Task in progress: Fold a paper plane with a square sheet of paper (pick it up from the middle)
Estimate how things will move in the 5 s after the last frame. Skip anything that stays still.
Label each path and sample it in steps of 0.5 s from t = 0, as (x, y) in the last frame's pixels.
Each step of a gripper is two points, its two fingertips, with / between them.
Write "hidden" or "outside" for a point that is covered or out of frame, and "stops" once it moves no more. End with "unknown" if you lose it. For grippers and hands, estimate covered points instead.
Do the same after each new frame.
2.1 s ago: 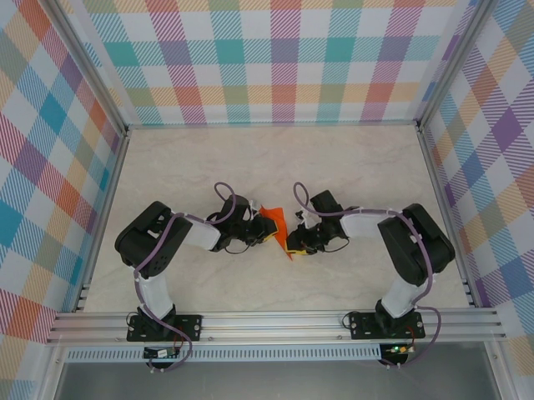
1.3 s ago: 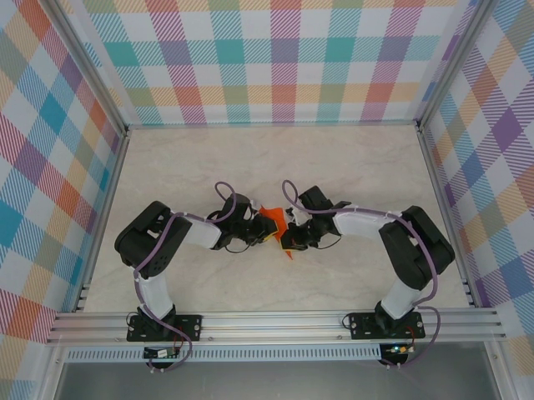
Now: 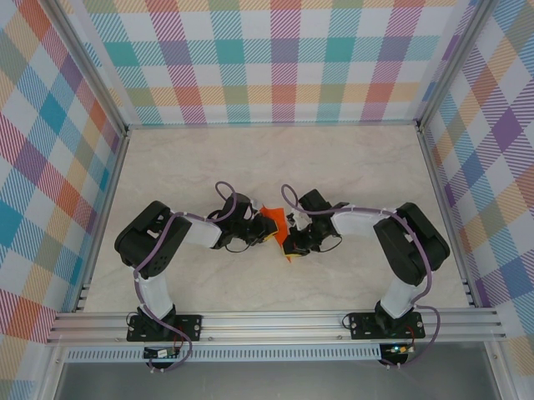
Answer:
robot's right gripper: (283, 254)/(284, 254) (285, 257)/(285, 257) (286, 260)/(287, 260) (289, 262)/(289, 262) (285, 243)/(285, 243) (282, 249)/(282, 249) (286, 256)/(286, 256) (286, 258)/(286, 258) (282, 251)/(283, 251) stops

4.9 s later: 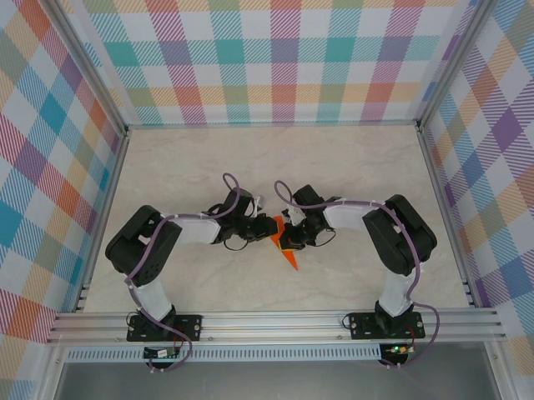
orange paper plane: (279, 236) (279, 236) (279, 236) (279, 235) (277, 234) (277, 233) (276, 232) (275, 232) (275, 232) (277, 230) (283, 225)
robot's left gripper: (276, 232)/(279, 231) (276, 237)/(279, 236) (269, 231)/(272, 231) (246, 215)/(249, 214) (265, 222)/(267, 221) (270, 230)/(271, 230) (270, 230)/(270, 230) (267, 226)/(272, 224) (264, 227)/(282, 223) (264, 235)/(278, 232) (262, 235)/(268, 233)
robot's right gripper: (281, 249)/(281, 249) (281, 250)/(281, 250) (282, 250)/(282, 250) (281, 250)/(281, 250) (278, 245)/(278, 245) (279, 247)/(279, 247) (289, 265)/(289, 265) (294, 249)/(302, 249) (301, 227)/(322, 231) stops

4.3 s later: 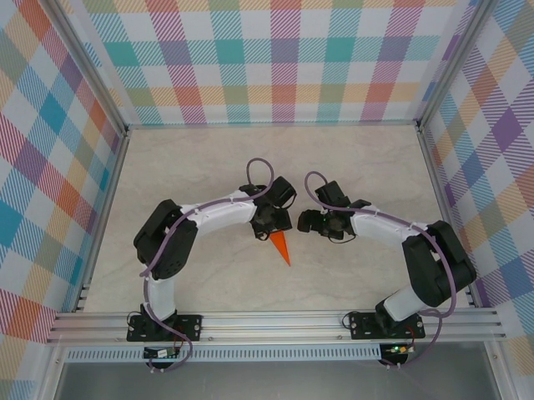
orange paper plane: (275, 232) (281, 227) (286, 222) (290, 220) (286, 226) (283, 232) (281, 234) stops
robot's left gripper: (267, 232)/(284, 227) (260, 237)/(268, 234) (270, 230)/(270, 230) (287, 215)/(287, 215) (267, 237)/(267, 237) (266, 235)/(266, 235) (264, 236)/(264, 236) (264, 236)/(264, 236) (264, 235)/(266, 234) (248, 231)/(259, 225) (226, 239)/(248, 224)
robot's right gripper: (303, 226)/(325, 230) (303, 226)/(325, 230) (304, 226)/(326, 231) (308, 210)/(329, 217) (296, 220)/(311, 224) (281, 238)/(300, 239) (276, 241)/(294, 240) (272, 238)/(284, 240) (273, 243)/(284, 243) (273, 245)/(282, 244) (279, 243)/(285, 242)

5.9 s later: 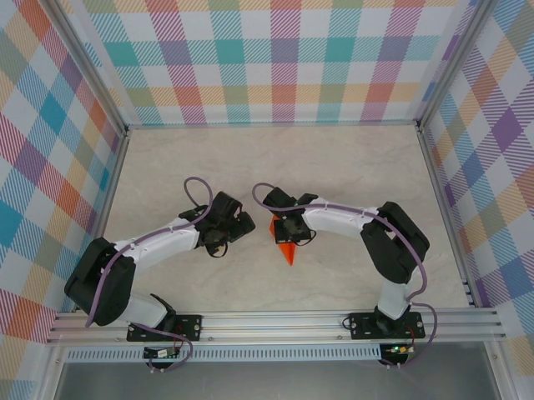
orange paper plane: (283, 233) (287, 234) (289, 234) (276, 212) (264, 181) (266, 180) stops
robot's left gripper: (222, 241)/(247, 226) (222, 243)/(247, 228) (222, 244)/(247, 229) (217, 241)/(243, 228) (204, 241)/(232, 227) (205, 241)/(233, 229) (203, 237)/(231, 225) (179, 197)/(209, 187) (153, 208)/(183, 200) (160, 205)/(189, 200) (168, 203)/(196, 199)
robot's right gripper: (287, 237)/(288, 237) (292, 235)/(294, 234) (291, 239)/(293, 239) (281, 217)/(282, 217) (268, 185)/(268, 185) (271, 187)/(275, 187) (266, 181)/(275, 181) (292, 140)/(324, 143) (365, 189)/(396, 197) (367, 201)/(398, 205) (355, 192)/(383, 194)

